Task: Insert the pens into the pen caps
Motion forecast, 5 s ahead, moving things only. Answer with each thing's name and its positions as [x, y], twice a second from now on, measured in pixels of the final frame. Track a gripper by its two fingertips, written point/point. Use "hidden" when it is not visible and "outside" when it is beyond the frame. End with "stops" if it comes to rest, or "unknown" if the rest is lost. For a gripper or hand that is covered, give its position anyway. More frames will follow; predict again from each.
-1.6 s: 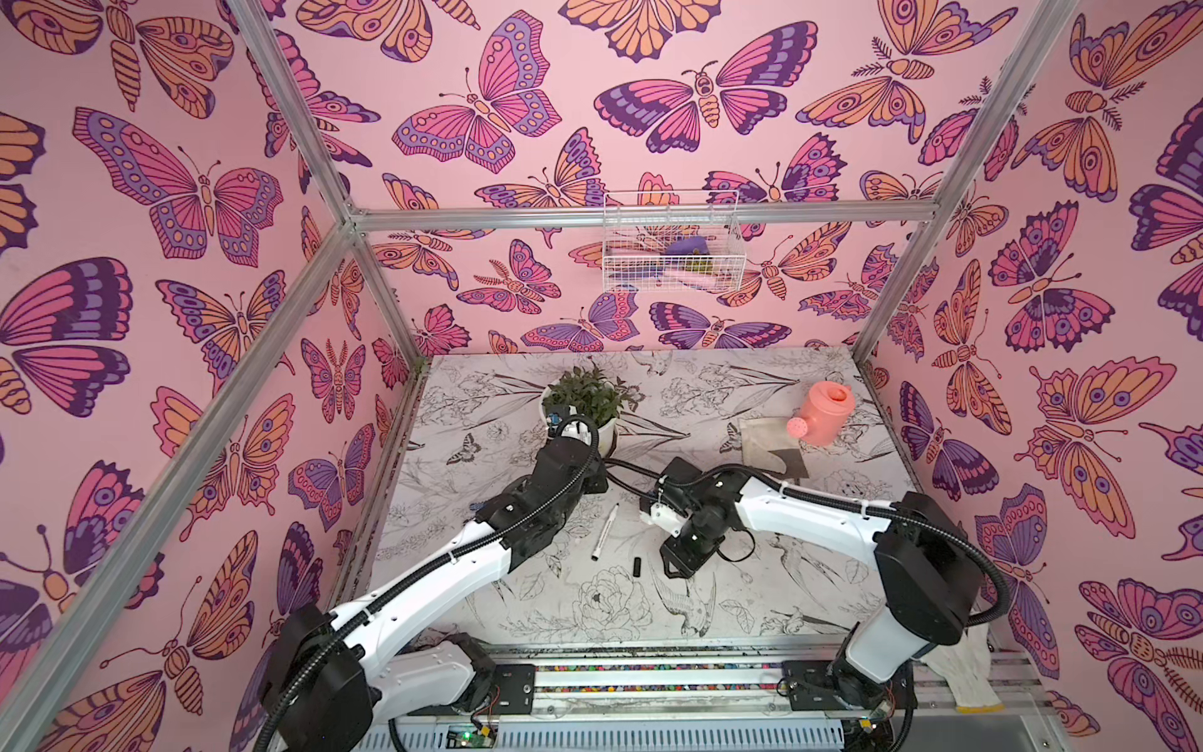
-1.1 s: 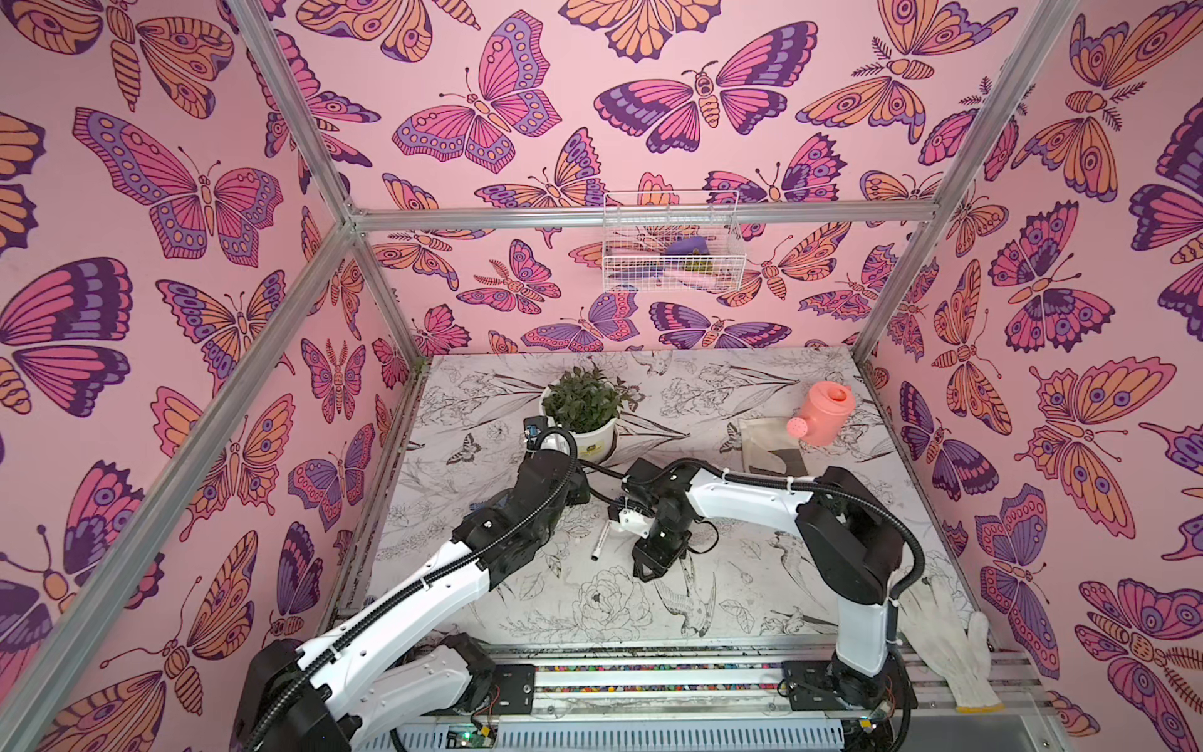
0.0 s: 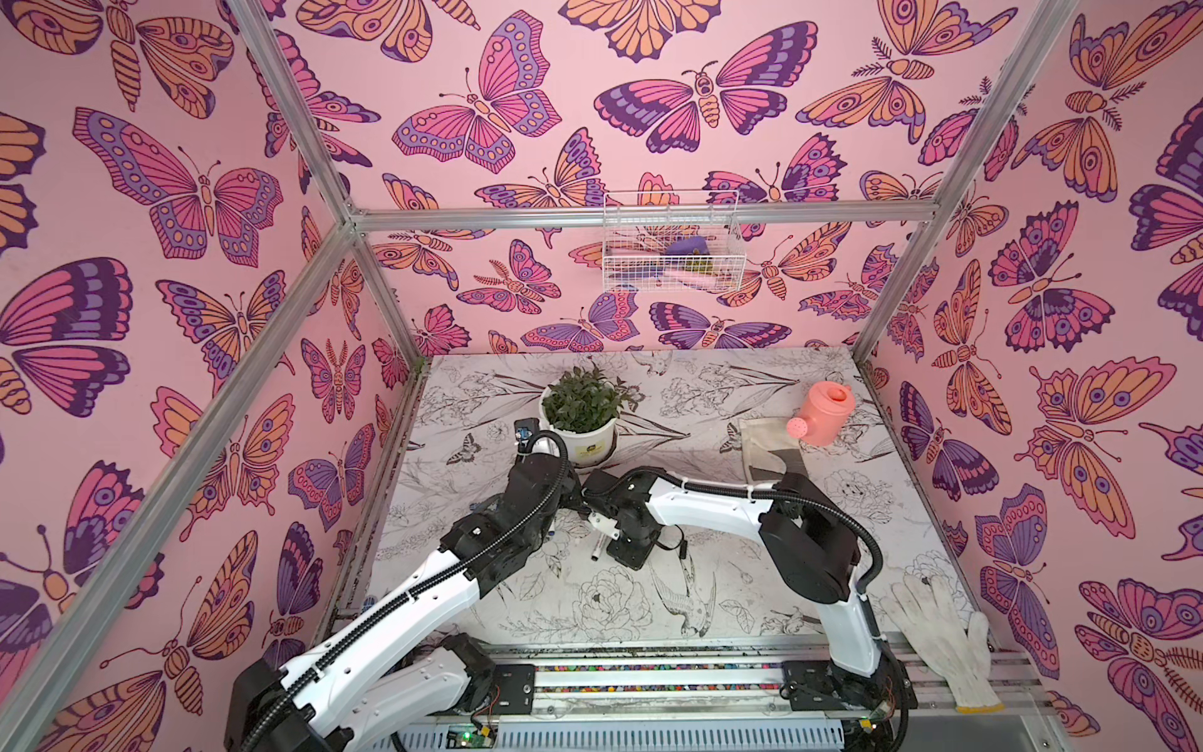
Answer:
left gripper: [568, 485]/[577, 489] [586, 477]/[598, 481] [605, 469]/[619, 472] [624, 468]/[640, 472] [636, 472]/[653, 476] [637, 472]/[654, 476] [637, 471]/[654, 473] [639, 463]/[657, 465] [637, 455]/[655, 458] stops
right gripper: [613, 555]/[624, 564] [637, 496]/[644, 505] [662, 437]/[664, 447] [666, 410]/[667, 419] [655, 415]/[656, 424] [652, 417]/[654, 427] [650, 421]/[652, 431] [650, 416]/[652, 427] [654, 420]/[656, 434] [660, 427]/[659, 444] [657, 401]/[655, 423]

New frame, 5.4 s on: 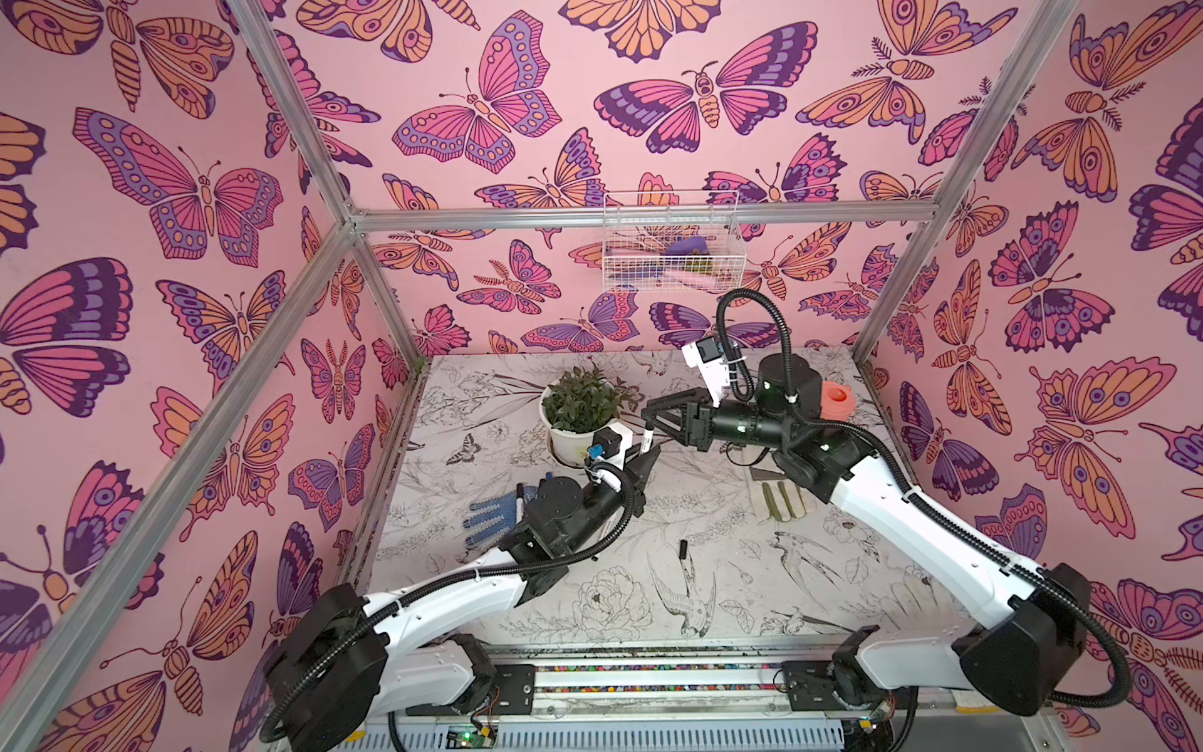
white pen: [643, 447] [645, 449] [650, 429] [656, 417] [662, 411] [660, 424] [668, 420] [671, 436] [641, 464] [551, 464] hidden
black pen cap: [649, 417] [650, 419] [658, 400] [664, 383] [671, 381] [672, 406] [679, 400] [678, 414] [645, 436] [549, 434] hidden
left gripper: [637, 453]/[654, 453] [639, 455]/[656, 455] [643, 434]/[658, 436] [650, 417]/[669, 419] [652, 420]/[666, 424] [653, 434]/[668, 438] [661, 429]/[677, 433] [665, 439]/[684, 441] [636, 464]/[655, 466] [540, 475]/[556, 475] [505, 517]/[519, 518]
right gripper: [645, 406]/[645, 419] [641, 408]/[643, 417] [650, 391]/[652, 400] [655, 372]/[657, 384] [666, 374]/[667, 386] [668, 403]/[670, 415] [674, 396]/[676, 408] [671, 403]/[673, 415] [675, 412]/[677, 420] [691, 399]/[693, 406] [687, 402]/[688, 409]

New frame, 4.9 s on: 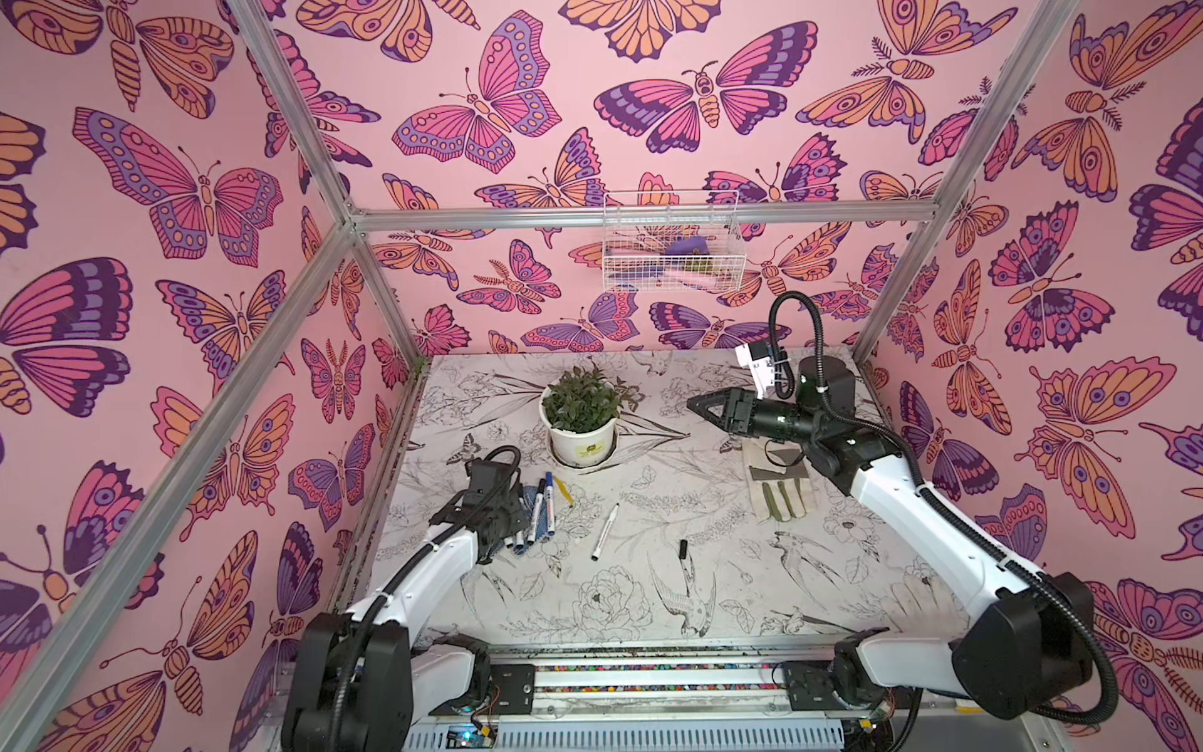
white pen: [605, 532] [605, 532] [605, 532] [605, 532] [613, 520] [645, 474] [654, 474] [658, 472] [660, 472] [657, 470] [616, 458]
left gripper: [506, 515]/[519, 517] [503, 521]/[520, 521] [511, 524]/[533, 522] [558, 529]/[579, 531] [604, 522]/[621, 526] [637, 475]/[649, 479] [647, 472]/[660, 476] [650, 470]/[664, 474] [654, 470]/[669, 474] [651, 467]/[666, 471] [611, 460]/[627, 461]
right gripper: [686, 400]/[688, 408] [688, 407]/[690, 414] [688, 410]/[690, 417] [690, 410]/[692, 417] [688, 414]/[690, 421] [671, 432]/[673, 440] [654, 442]/[656, 449] [650, 442]/[652, 449] [652, 440]/[654, 449] [651, 443]/[654, 451] [678, 515]/[687, 521]

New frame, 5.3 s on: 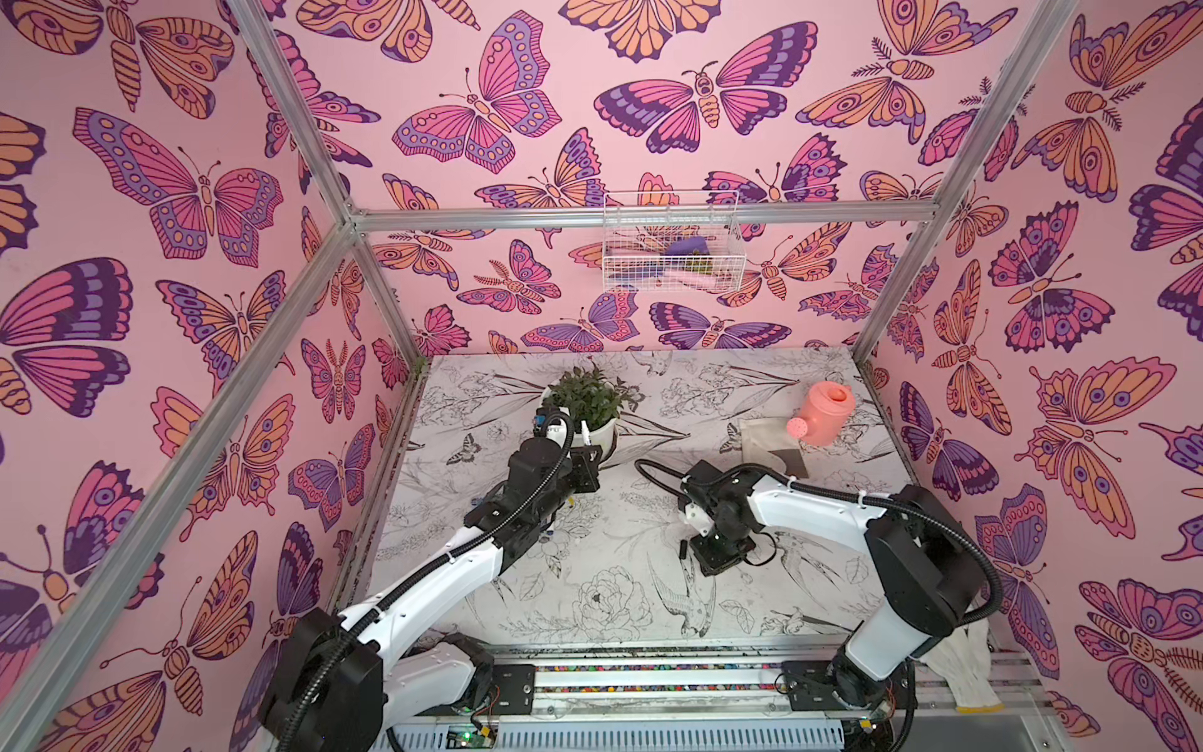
white pen: [586, 449] [583, 449] [579, 450] [564, 452] [557, 453] stops
black pen cap: [682, 549] [665, 536] [647, 525] [632, 520] hidden hidden hidden [607, 508] hidden hidden hidden
left gripper: [581, 455]/[598, 455] [577, 455]/[594, 455] [571, 456]/[588, 456] [558, 458]/[575, 457] [551, 459]/[568, 457] stops
right gripper: [699, 568]/[712, 573] [672, 540]/[683, 546] [647, 517]/[656, 525] [630, 516]/[639, 525] [619, 509]/[629, 519] [609, 502]/[618, 511] [604, 502]/[613, 511] [603, 502]/[613, 511] [597, 515]/[606, 525] [594, 520]/[603, 529] [612, 505]/[622, 515]

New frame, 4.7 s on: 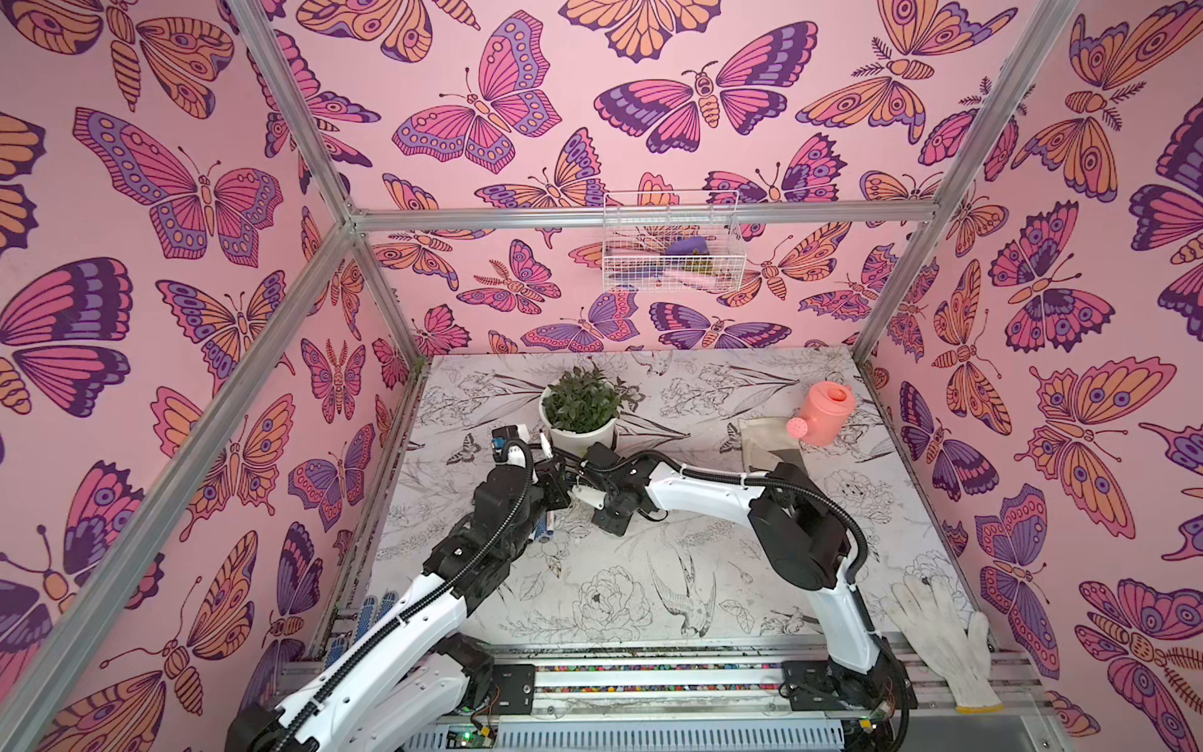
white pen: [551, 459] [558, 462] [561, 462] [571, 462] [597, 465] [627, 467] [639, 468] stops
left gripper: [545, 466]/[562, 462] [553, 468]/[570, 466] [556, 468]/[573, 466] [564, 468]/[582, 466] [590, 470]/[608, 470] [620, 473]/[637, 474] [632, 474]/[649, 476] stops
right gripper: [594, 519]/[603, 528] [624, 496]/[633, 506] [630, 499]/[640, 509] [632, 499]/[641, 508] [636, 472]/[642, 481] [641, 440]/[644, 448] [641, 428]/[643, 435] stops

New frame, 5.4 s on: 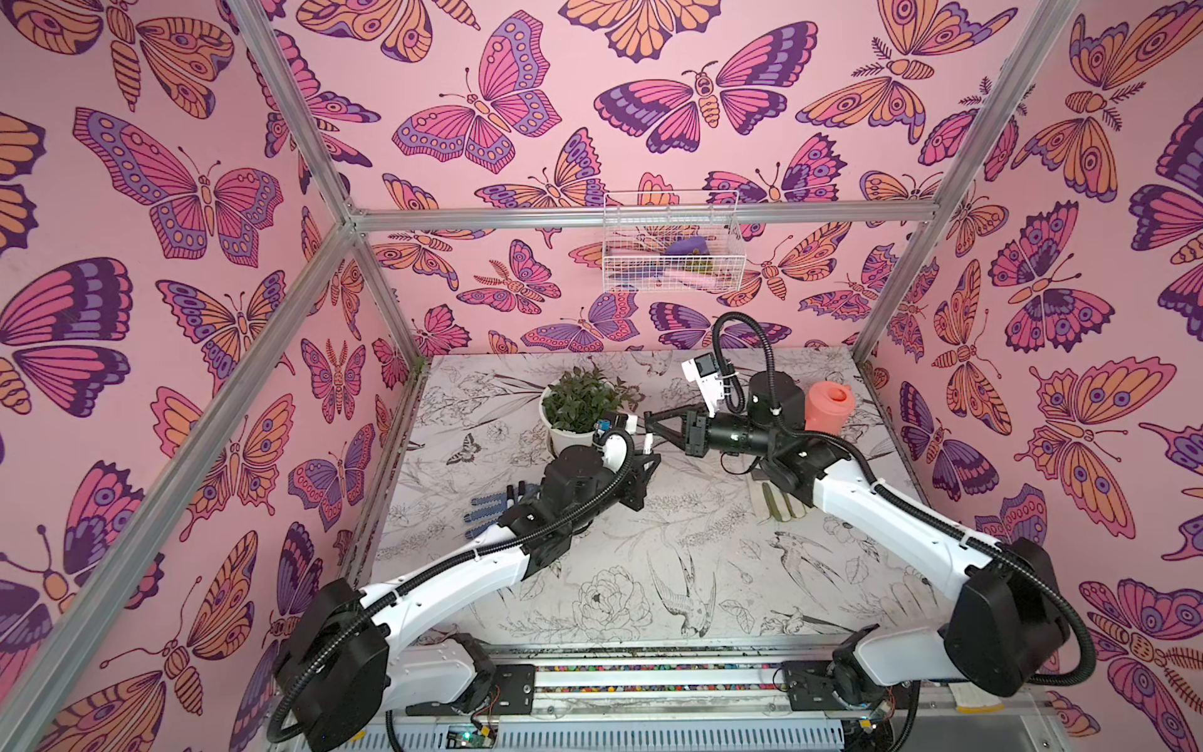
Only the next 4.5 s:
white pen: [643, 459] [650, 453] [650, 448] [659, 456] [665, 462] [664, 460] [657, 445] [658, 434] [650, 441] [649, 445]
black pen cap: [649, 423] [658, 415] [657, 414] [666, 426] [672, 434] [670, 432] [662, 417] [665, 406] [658, 412] [659, 420]
left gripper: [637, 459]/[656, 461] [645, 449]/[664, 451] [643, 447]/[662, 447] [652, 457]/[671, 457] [658, 463]/[677, 463] [657, 461]/[676, 461] [651, 446]/[668, 449] [650, 438]/[671, 442] [644, 443]/[662, 446] [641, 450]/[657, 455]
right gripper: [645, 417]/[647, 427] [656, 410]/[656, 421] [671, 415]/[668, 432] [667, 414]/[666, 431] [661, 416]/[664, 430] [660, 419]/[664, 432] [651, 404]/[653, 415] [652, 393]/[654, 402] [646, 401]/[649, 412] [652, 413]/[656, 424]

